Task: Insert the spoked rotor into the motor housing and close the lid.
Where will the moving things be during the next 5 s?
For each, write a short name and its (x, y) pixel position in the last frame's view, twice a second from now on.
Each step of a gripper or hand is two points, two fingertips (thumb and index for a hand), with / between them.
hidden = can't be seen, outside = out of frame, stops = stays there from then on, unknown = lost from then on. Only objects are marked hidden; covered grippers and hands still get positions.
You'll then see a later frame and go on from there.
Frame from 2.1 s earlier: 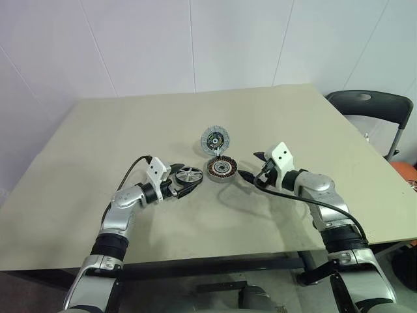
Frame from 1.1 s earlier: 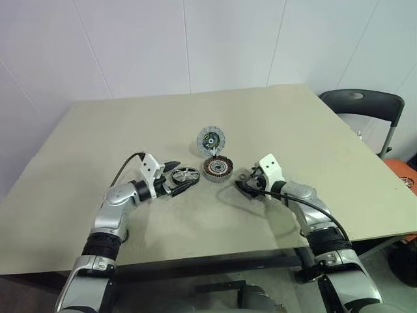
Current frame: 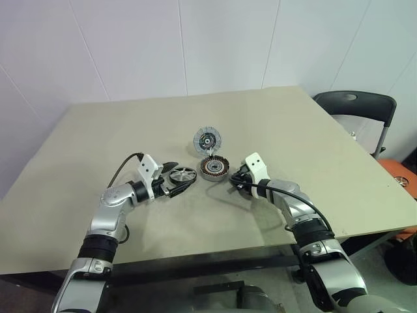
spoked rotor: (182, 176) (179, 176) (174, 177) stops
motor housing with copper coils: (214, 168) (211, 168) (206, 168) stops
round gray motor lid: (207, 140) (203, 140) (198, 140) stops
small metal ring: (237, 176) (239, 163) (216, 146) (201, 156) (201, 158) (202, 156) (202, 155) (200, 159) stops
left gripper: (179, 164)/(193, 182) (179, 164)/(193, 182) (177, 165)/(191, 182) (169, 165)/(183, 184) stops
right gripper: (229, 179)/(236, 174) (236, 164)/(238, 161) (212, 147)/(214, 144) (195, 155)/(199, 152) (196, 157)/(200, 155) (197, 156)/(201, 153) (198, 155)/(202, 152) (195, 158)/(199, 156) (194, 161)/(198, 158) stops

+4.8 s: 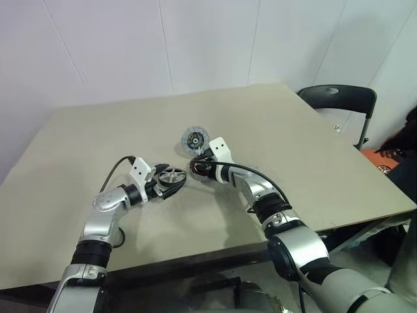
motor housing with copper coils: (203, 168) (203, 168) (204, 168) (205, 168) (211, 168) (212, 168) (212, 182) (213, 196) (215, 200) stops
round gray motor lid: (195, 140) (195, 140) (196, 140) (199, 140) (219, 140) (226, 142) (223, 153) (222, 164) (222, 166) stops
small metal ring: (198, 162) (200, 161) (203, 163) (205, 167) hidden hidden (211, 190) (213, 194) (215, 198) stops
right gripper: (193, 162)/(197, 159) (194, 161)/(198, 158) (199, 166)/(202, 162) (206, 176)/(208, 169) (204, 175)/(208, 169) (204, 174)/(208, 169) (207, 191)/(210, 187) (211, 204)/(214, 199) (212, 200)/(214, 192) (214, 192)/(215, 188) (212, 199)/(214, 195)
human hand: (388, 156)/(381, 155) (380, 156)/(373, 157) (379, 157)/(372, 160) (379, 158)/(372, 161) (380, 158)/(373, 161) (379, 157)/(372, 160) (378, 158)/(372, 160) (380, 159)/(373, 161) (383, 161)/(377, 164) (384, 161)/(377, 165) (378, 160)/(372, 163)

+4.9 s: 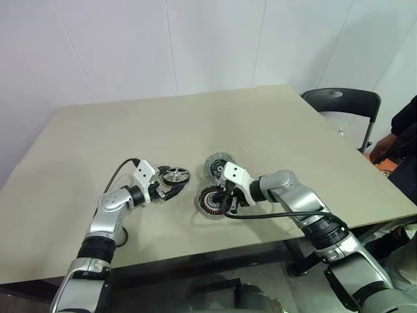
spoked rotor: (176, 177) (173, 177) (174, 178) (175, 178) (175, 178) (175, 179) (189, 181) (203, 183) (211, 188) (212, 195) (214, 197)
left gripper: (171, 167)/(185, 185) (171, 169)/(185, 186) (171, 168)/(185, 185) (172, 169)/(182, 181) (174, 169)/(179, 177) (171, 173)/(173, 177) (183, 175)/(185, 179) (196, 177)/(197, 182) (203, 181)/(204, 187) (204, 187)/(206, 193) (208, 189)/(209, 194)
right gripper: (212, 199)/(214, 195) (210, 200)/(212, 196) (211, 200)/(213, 196) (214, 195)/(216, 192) (218, 190)/(219, 187) (222, 187)/(223, 185) (228, 193)/(229, 190) (234, 199)/(234, 196) (237, 202)/(237, 200) stops

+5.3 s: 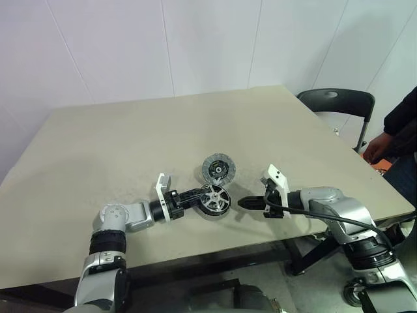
motor housing with copper coils: (213, 203) (214, 205) (214, 207) (213, 207) (212, 208) (212, 208) (211, 206) (211, 203) (214, 195) (217, 194) (218, 194)
round gray motor lid: (219, 169) (222, 171) (221, 172) (219, 172) (219, 173) (219, 173) (221, 173) (229, 176) (247, 191) (250, 193) (252, 192)
left gripper: (209, 189)/(210, 194) (197, 181)/(195, 190) (191, 172)/(189, 177) (192, 173)/(191, 175) (192, 177)/(192, 179) (192, 182)/(191, 184) (190, 186)/(189, 188) (187, 186)/(186, 188) stops
right gripper: (238, 203)/(238, 201) (237, 205)/(237, 202) (234, 204)/(234, 201) (224, 204)/(224, 201) (218, 201)/(219, 198) (226, 209)/(225, 194) (230, 213)/(228, 191) (226, 209)/(225, 187) (219, 207)/(222, 188) (220, 205)/(225, 186) (214, 179)/(218, 162)

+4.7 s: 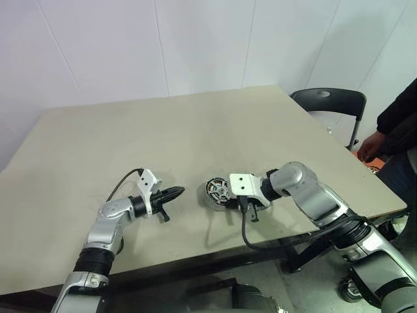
motor housing with copper coils: (220, 194) (217, 195) (216, 195) (215, 196) (215, 196) (215, 196) (215, 196) (213, 196) stops
round gray motor lid: (253, 194) (251, 191) (250, 191) (246, 188) (234, 185) (219, 188) (215, 192) (213, 193) stops
left gripper: (184, 188)/(184, 190) (185, 189)/(184, 191) (187, 190)/(187, 192) (188, 192)/(188, 194) (189, 195)/(188, 197) (190, 197)/(189, 198) (190, 195)/(189, 197) (188, 195)/(187, 197) stops
right gripper: (225, 205)/(229, 185) (207, 162)/(210, 147) (236, 187)/(237, 179) (250, 196)/(250, 193) (236, 185)/(237, 182) (213, 185)/(215, 181) (207, 192)/(214, 179) (207, 194)/(216, 180) (204, 197)/(213, 180) (202, 199)/(210, 181) (204, 202)/(212, 183)
human hand: (368, 159)/(362, 162) (369, 160)/(362, 162) (367, 160)/(361, 163) (367, 160)/(360, 163) (374, 159)/(367, 162) (390, 170)/(383, 166) (409, 195)/(403, 187) (406, 201)/(399, 192) (394, 194)/(387, 186) (397, 190)/(390, 182) (416, 194)/(414, 186)

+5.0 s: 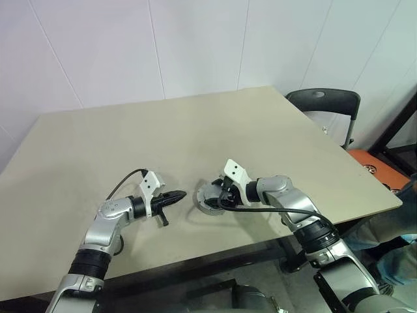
motor housing with copper coils: (212, 199) (218, 204) (223, 209) (224, 209) (225, 209) (226, 210) (227, 210) (226, 209) (195, 207) (188, 207) (185, 205)
round gray motor lid: (212, 196) (218, 201) (223, 205) (224, 206) (225, 207) (226, 207) (228, 207) (226, 206) (195, 205) (187, 205) (185, 203)
left gripper: (186, 192)/(186, 194) (190, 193)/(189, 195) (193, 194)/(192, 196) (192, 194)/(192, 195) (214, 190)/(213, 192) (223, 193)/(222, 196) (226, 198)/(225, 200) (224, 196)/(223, 198) (218, 192)/(217, 194) (218, 188)/(217, 190) (197, 175)/(196, 177)
right gripper: (204, 202)/(212, 183) (210, 206)/(217, 187) (216, 210)/(222, 192) (217, 213)/(221, 192) (218, 214)/(221, 193) (223, 214)/(227, 193) (231, 215)/(238, 194) (243, 218)/(244, 216) (198, 202)/(198, 198) (195, 201)/(195, 198) (195, 199)/(195, 196)
human hand: (416, 194)/(414, 186) outside outside (416, 178)/(414, 170) outside outside (416, 182)/(414, 175) (416, 181)/(412, 173) (398, 172)/(388, 169) (402, 173)/(391, 170) (402, 172)/(391, 169)

